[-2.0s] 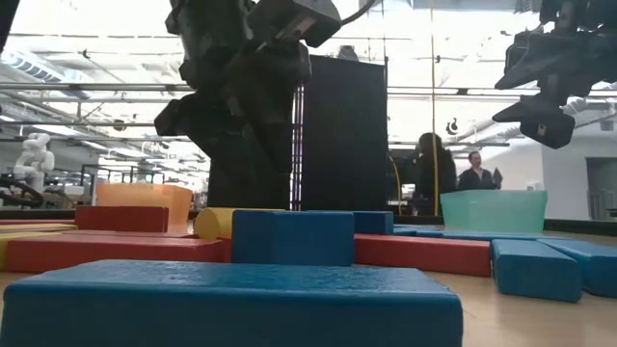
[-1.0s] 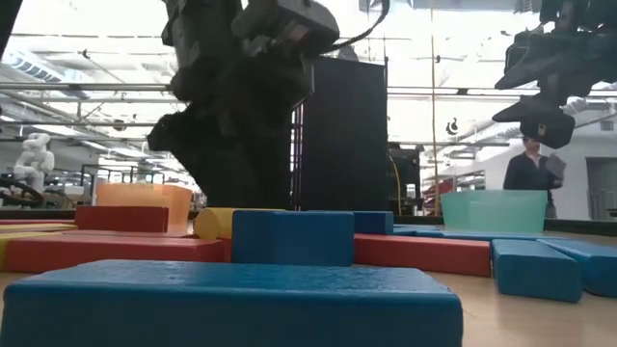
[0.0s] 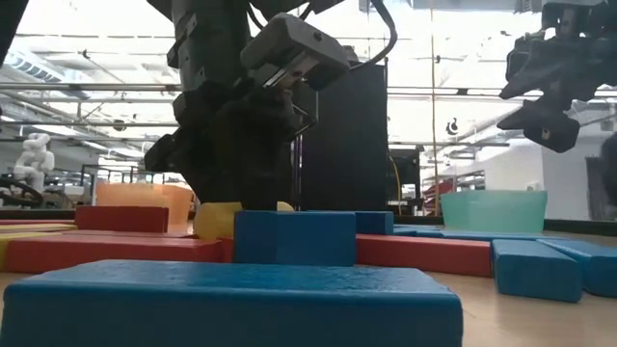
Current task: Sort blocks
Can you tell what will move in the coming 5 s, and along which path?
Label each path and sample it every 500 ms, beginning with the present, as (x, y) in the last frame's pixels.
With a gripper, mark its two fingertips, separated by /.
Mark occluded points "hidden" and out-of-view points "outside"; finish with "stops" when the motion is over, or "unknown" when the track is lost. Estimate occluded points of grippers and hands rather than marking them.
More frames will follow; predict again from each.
yellow cylinder block: (243, 221) (219, 184) (197, 101) (181, 111) (164, 128) (148, 171) (137, 172) hidden hidden hidden hidden
robot's left gripper: (228, 267)/(245, 263) (225, 183)/(241, 175) (192, 109)/(203, 107) (161, 97)/(171, 99) (164, 133)/(174, 134) (146, 172)/(157, 172) (134, 173)/(145, 174) (127, 187)/(141, 188) (128, 188)/(154, 189) (149, 177)/(179, 175) (176, 153)/(201, 138)
robot's right gripper: (500, 100)/(499, 128) (500, 100)/(499, 128) (498, 98)/(497, 126) (496, 95)/(497, 124) (496, 95)/(497, 124) (496, 95)/(497, 124) (489, 99)/(492, 127) stops

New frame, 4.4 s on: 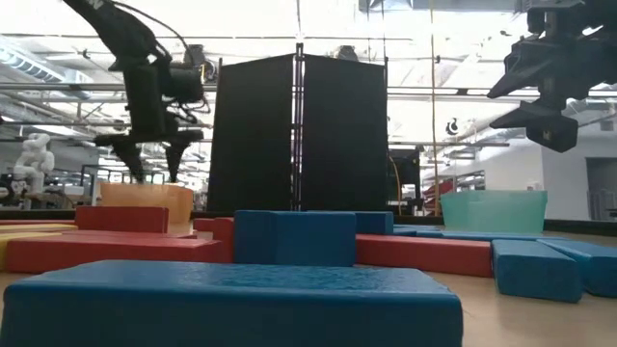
thick red block: (121, 223) (121, 223) (121, 223) (121, 223) (121, 223) (123, 223) (145, 223) stops
robot's left gripper: (145, 184)/(175, 182) (171, 158)/(197, 148) (151, 121)/(169, 82) (31, 192)/(83, 168) outside/(44, 250) (46, 236)/(104, 231) (76, 195)/(131, 188) outside/(61, 167) outside/(58, 212) outside/(33, 224) outside/(25, 261)

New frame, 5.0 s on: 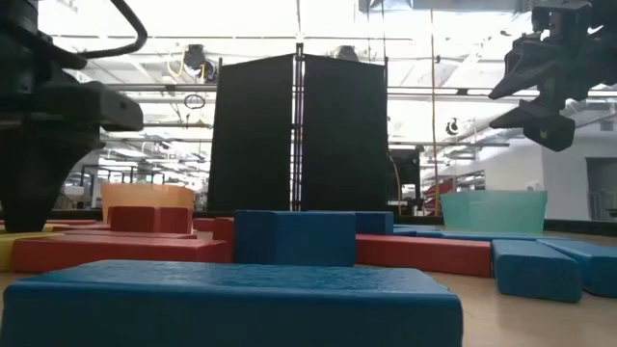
flat yellow block: (29, 232) (21, 232) (41, 211) (89, 148) (129, 102) (139, 115) (140, 155) hidden hidden hidden hidden
robot's left gripper: outside/(25, 261) outside outside/(13, 238) (92, 139)/(111, 134) (123, 100)/(136, 98) (143, 116)/(153, 117) (149, 156)/(159, 156) (136, 182)/(155, 181) (172, 162)/(196, 156) (197, 112)/(218, 86) (133, 95)/(174, 31)

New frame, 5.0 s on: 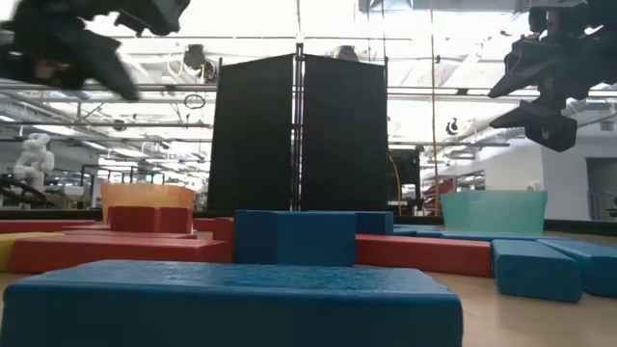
flat yellow block: (15, 250) (15, 250) (15, 250) (15, 250) (32, 219) (117, 99) (155, 96) (152, 136) (149, 164) hidden hidden
robot's left gripper: (133, 95)/(174, 31) outside/(42, 130) outside outside outside (114, 103)/(127, 100) (149, 99)/(158, 99) (151, 140)/(158, 141) (137, 175)/(150, 176) (151, 173)/(173, 174) (196, 163)/(219, 150)
robot's right gripper: (489, 99)/(491, 126) (489, 100)/(491, 126) (490, 100)/(492, 127) (490, 100)/(492, 127) (490, 101)/(492, 128) (489, 100)/(491, 126) (487, 98)/(490, 125) (487, 98)/(490, 125) (486, 97)/(491, 125) (486, 97)/(491, 125) (477, 45)/(476, 79)

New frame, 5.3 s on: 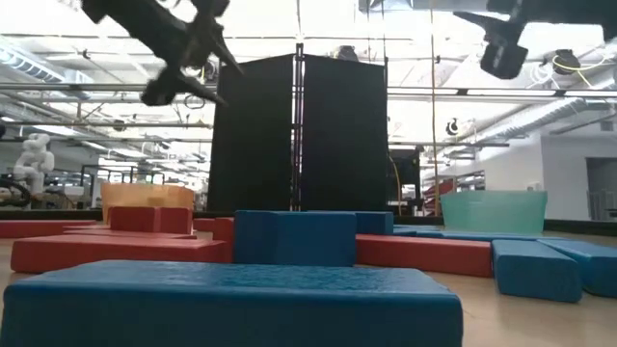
flat blue block: (409, 230) (409, 230) (409, 230) (409, 230) (409, 230) (408, 230) (407, 230) (388, 184) (409, 144) (459, 146) (481, 184)
robot's left gripper: (225, 102)/(243, 75) (155, 126)/(180, 96) (137, 148)/(162, 125) (134, 104)/(156, 86) (143, 125)/(160, 99) (102, 102)/(114, 62) (29, 131)/(52, 96) (53, 135)/(72, 101) (57, 135)/(74, 101) (77, 135)/(93, 103) (94, 133)/(112, 104)
robot's right gripper: outside/(453, 12) (440, 73)/(433, 92) (425, 179)/(424, 187) (402, 207)/(408, 212) (385, 208)/(395, 214) (395, 246)/(403, 244) (412, 251)/(415, 250) (377, 181)/(379, 181) (408, 139)/(411, 139) (464, 150)/(468, 150) (483, 193)/(488, 192)

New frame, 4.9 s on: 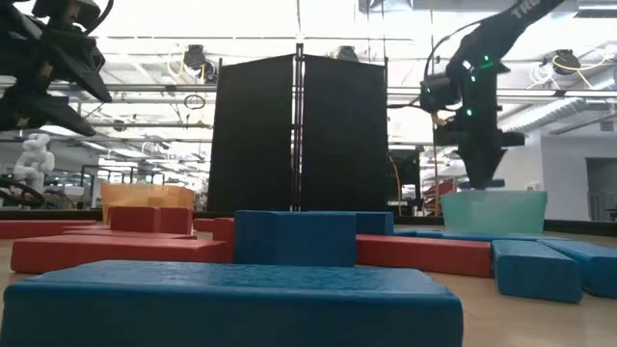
thick blue block: (350, 227) (350, 227) (350, 227) (350, 227) (350, 227) (354, 227) (368, 201) (387, 159) (405, 116) (440, 125) (485, 167)
robot's right gripper: (477, 187)/(482, 187) (476, 196)/(494, 194) (384, 76)/(389, 102) (339, 91)/(343, 118) (336, 156)/(343, 184) (337, 232)/(352, 242) (360, 264)/(371, 265) (334, 183)/(340, 187) (372, 117)/(375, 119) (452, 127)/(458, 127) (483, 182)/(490, 181)

